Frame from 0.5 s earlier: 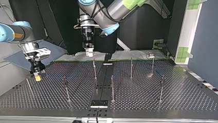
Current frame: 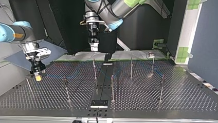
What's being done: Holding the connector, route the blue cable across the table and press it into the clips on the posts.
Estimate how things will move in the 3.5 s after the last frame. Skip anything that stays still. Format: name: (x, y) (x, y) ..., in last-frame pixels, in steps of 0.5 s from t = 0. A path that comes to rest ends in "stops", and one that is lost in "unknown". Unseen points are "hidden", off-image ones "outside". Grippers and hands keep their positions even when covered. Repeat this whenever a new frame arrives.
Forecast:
robot's left gripper: (93, 50) (98, 45) (103, 39) (109, 33) (114, 28) stops

